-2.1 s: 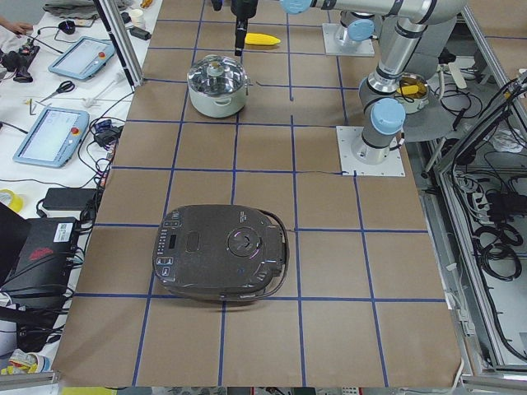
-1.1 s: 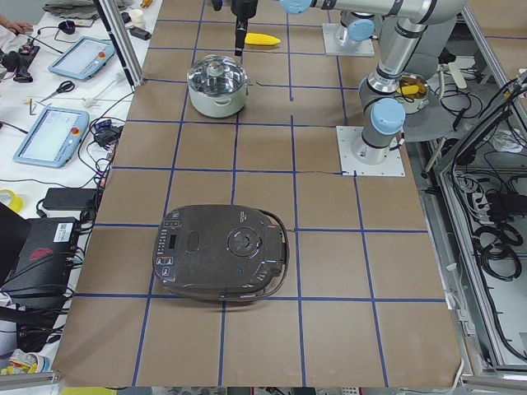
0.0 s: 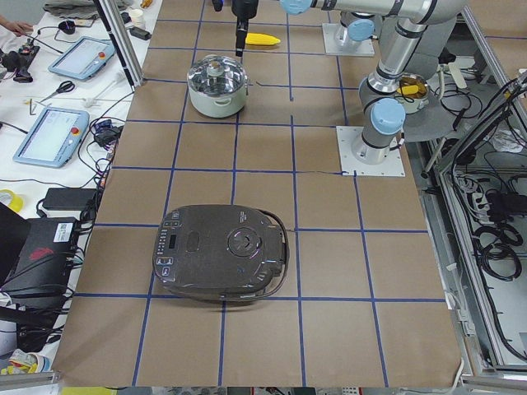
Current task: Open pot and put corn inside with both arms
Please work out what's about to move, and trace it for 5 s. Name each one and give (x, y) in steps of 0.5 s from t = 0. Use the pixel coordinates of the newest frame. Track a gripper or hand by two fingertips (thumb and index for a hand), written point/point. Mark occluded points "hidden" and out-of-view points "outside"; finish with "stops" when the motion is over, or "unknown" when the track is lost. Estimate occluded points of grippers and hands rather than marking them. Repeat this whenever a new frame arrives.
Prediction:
glass pot lid: (217, 75) (217, 75) (217, 75) (217, 75) (217, 75) (217, 75) (217, 75) (217, 75) (215, 74) (213, 73) (213, 95)
robot's left gripper: (239, 58)/(240, 41) (238, 57)/(239, 41) (225, 53)/(228, 37) (211, 56)/(216, 41) (209, 58)/(213, 44) (210, 65)/(213, 51) (212, 72)/(213, 59) (214, 75)/(214, 63) (214, 75)/(214, 66) (212, 73)/(212, 65) (205, 76)/(204, 67)

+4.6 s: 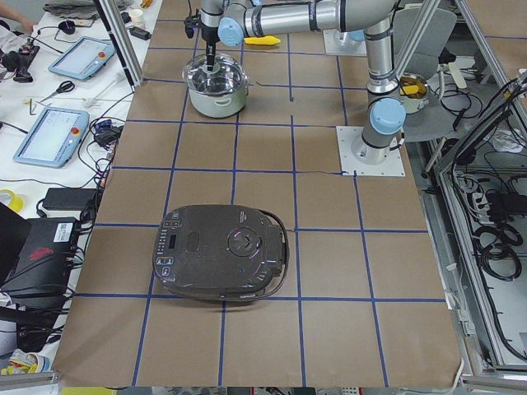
glass pot lid: (212, 73) (214, 101) (215, 128) (216, 153) (219, 166) (222, 168) (224, 170) stops
human hand: (28, 33)/(32, 34) (29, 30)/(34, 30) (31, 27)/(37, 26) (31, 26)/(37, 24) (27, 32)/(32, 33) (27, 32)/(32, 33) (27, 32)/(32, 33) (29, 30)/(35, 29) (33, 25)/(39, 22) stops
robot's left gripper: (210, 72)/(210, 65) (205, 80)/(204, 71) (209, 119)/(208, 110) (214, 154)/(214, 144) (218, 165)/(218, 155) (222, 169)/(222, 159) (223, 170)/(223, 160) (224, 172)/(223, 157) (222, 142)/(222, 125) (233, 85)/(232, 68) (242, 52)/(241, 36)

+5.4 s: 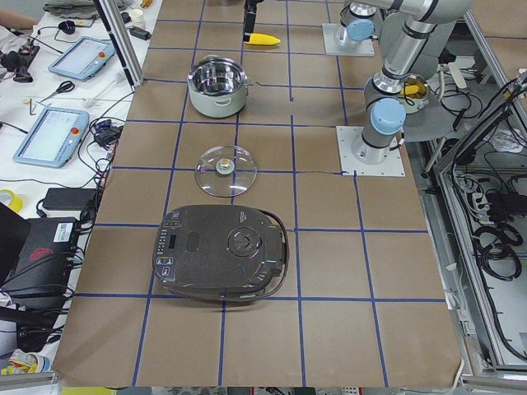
yellow corn cob: (262, 39) (262, 39) (262, 39) (262, 39) (262, 39) (251, 33) (238, 26) (226, 26) (218, 44) (218, 57) (218, 71)
robot's right gripper: outside outside (250, 15)/(252, 6) (255, 42)/(257, 33) (256, 49)/(258, 41) (255, 47)/(256, 42) (240, 35)/(241, 31) (219, 32)/(219, 28) (215, 54)/(216, 51) (216, 73)/(216, 71) (217, 80)/(217, 78)

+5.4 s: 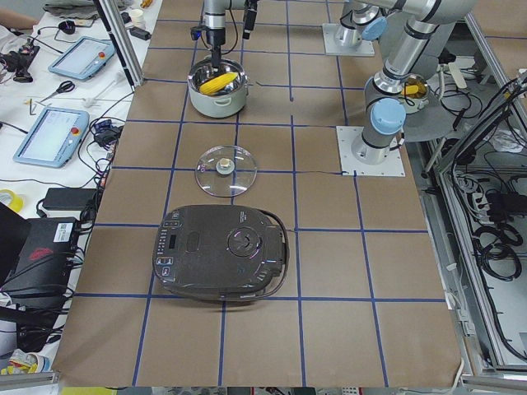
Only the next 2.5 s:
human hand: (33, 25)/(40, 21) (33, 25)/(40, 21) (33, 25)/(40, 21) (30, 30)/(35, 29) stops
robot's right gripper: (216, 80)/(218, 75) (216, 59)/(218, 53) (218, 18)/(222, 10) outside outside outside

